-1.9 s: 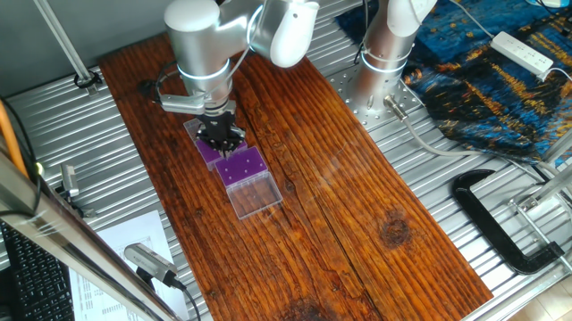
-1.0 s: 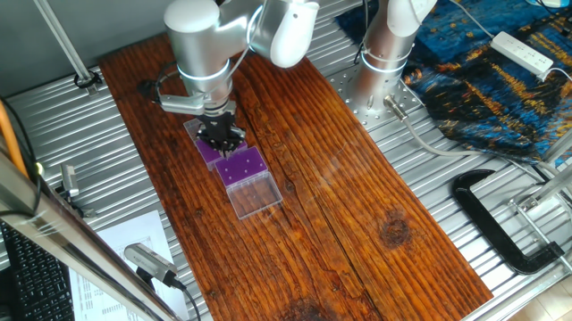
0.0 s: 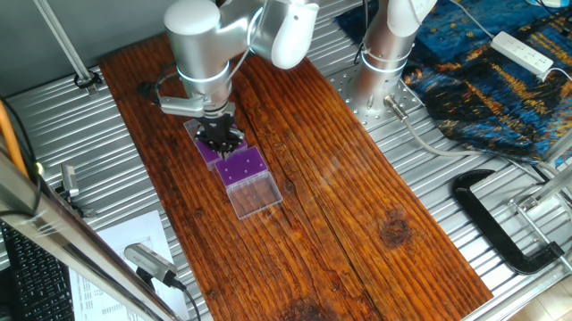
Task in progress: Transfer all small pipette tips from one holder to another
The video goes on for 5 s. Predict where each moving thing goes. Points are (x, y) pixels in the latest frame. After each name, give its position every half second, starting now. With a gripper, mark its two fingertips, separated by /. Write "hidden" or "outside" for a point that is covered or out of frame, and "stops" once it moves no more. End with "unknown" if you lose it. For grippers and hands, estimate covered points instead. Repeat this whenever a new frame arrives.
gripper: (225, 157)/(224, 157) (226, 156)/(225, 156) (228, 157)/(224, 156) (225, 156)/(218, 155) (218, 143)/(211, 143) (225, 132)/(218, 131) (231, 130)/(225, 130) stops

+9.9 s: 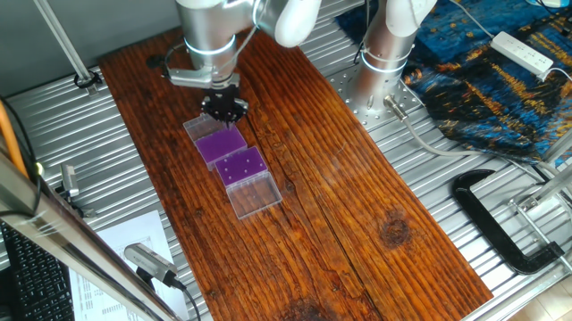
small clear pipette tip: (228, 128) (230, 128) (234, 144) (235, 149) (237, 151) (239, 151) stops
gripper: (229, 127)/(228, 127) (230, 124)/(230, 124) (234, 139)/(234, 139) (236, 149)/(235, 149) (238, 149)/(237, 149) (240, 148)/(239, 148) stops

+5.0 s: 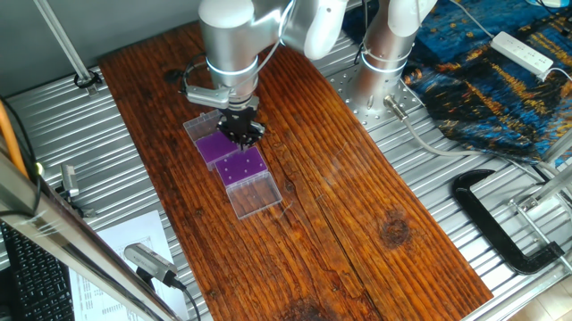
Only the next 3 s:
gripper: (244, 149)/(243, 149) (244, 150)/(243, 149) (245, 149)/(244, 149) (245, 150)/(238, 149) (227, 143)/(225, 143) (213, 129)/(213, 129) (210, 123)/(210, 123)

